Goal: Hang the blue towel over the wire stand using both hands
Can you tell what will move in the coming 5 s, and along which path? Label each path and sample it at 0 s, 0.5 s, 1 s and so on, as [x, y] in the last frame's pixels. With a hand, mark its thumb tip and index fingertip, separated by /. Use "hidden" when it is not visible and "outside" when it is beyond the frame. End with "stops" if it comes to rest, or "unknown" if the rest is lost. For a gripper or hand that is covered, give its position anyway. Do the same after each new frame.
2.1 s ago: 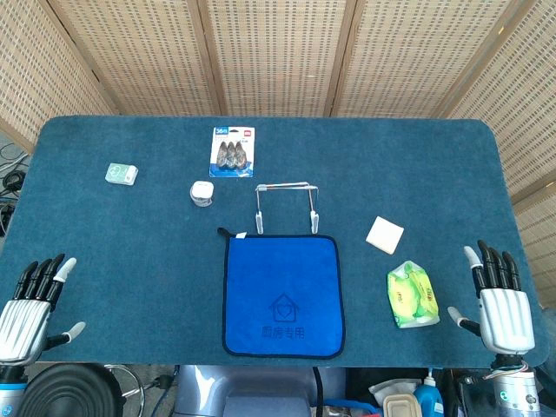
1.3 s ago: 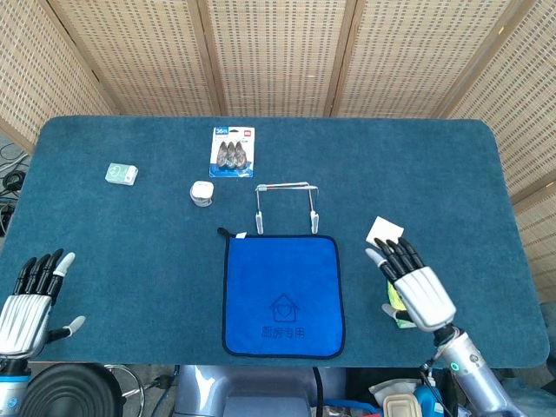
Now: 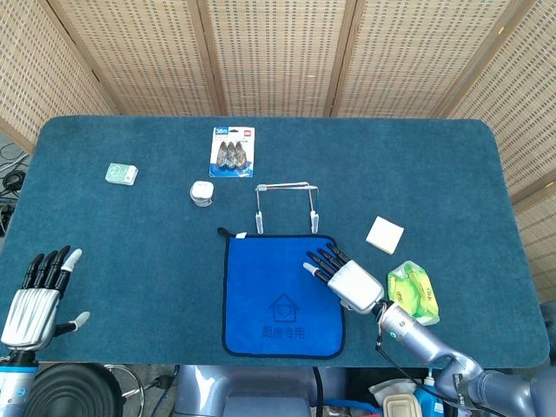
left hand: [88, 314]/[80, 251] [89, 314]/[81, 250] [88, 313]/[80, 250] [87, 312]/[80, 249] [96, 306]/[94, 244] [138, 297]/[159, 250] [186, 292]/[218, 262] [214, 294]/[246, 272] [228, 291]/[257, 272] [240, 288]/[263, 275] [251, 284]/[262, 278]
right hand: [340, 301]/[304, 265] [336, 294]/[308, 263] [324, 294]/[297, 264] [309, 287]/[287, 266] [302, 285]/[294, 277] [303, 284]/[299, 279] [306, 282]/[302, 277] stops

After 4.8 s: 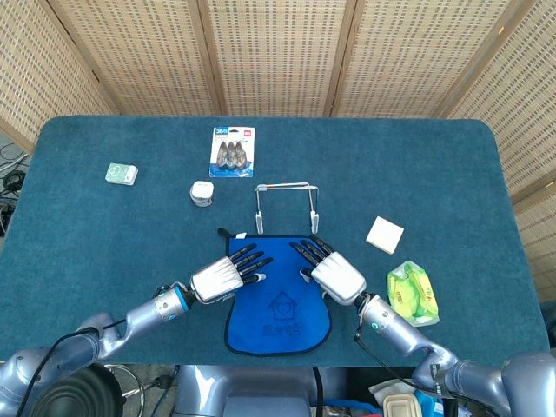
blue towel: [279, 295] [280, 295] [281, 289] [280, 273] [273, 245] [277, 214] [279, 200] [280, 195] [280, 198] [282, 200] [287, 199]
left hand: [248, 285]/[264, 277] [255, 282]/[259, 280] [252, 276]/[256, 273] [247, 260]/[251, 257] [242, 225]/[247, 222] [247, 193]/[252, 190] [245, 178]/[250, 175] [242, 175]/[248, 172] [237, 179]/[242, 176] stops
right hand: [308, 280]/[303, 275] [307, 280]/[302, 275] [305, 272]/[301, 267] [303, 251]/[300, 246] [300, 219]/[296, 214] [300, 181]/[296, 176] [306, 166]/[302, 162] [311, 165]/[307, 161] [314, 171]/[309, 168] [320, 174]/[316, 169] [329, 173]/[325, 169]

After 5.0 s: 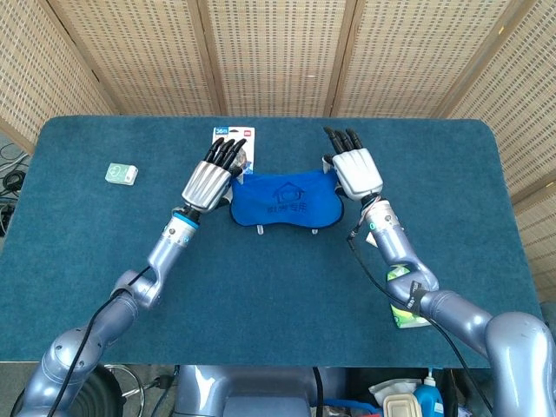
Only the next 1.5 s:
left hand: [236, 183]/[242, 181] [233, 195]/[250, 150] [221, 198]/[235, 143] [179, 209]/[186, 151]
right hand: [329, 173]/[325, 169] [343, 197]/[322, 142] [351, 202]/[338, 145] [393, 228]/[387, 169]

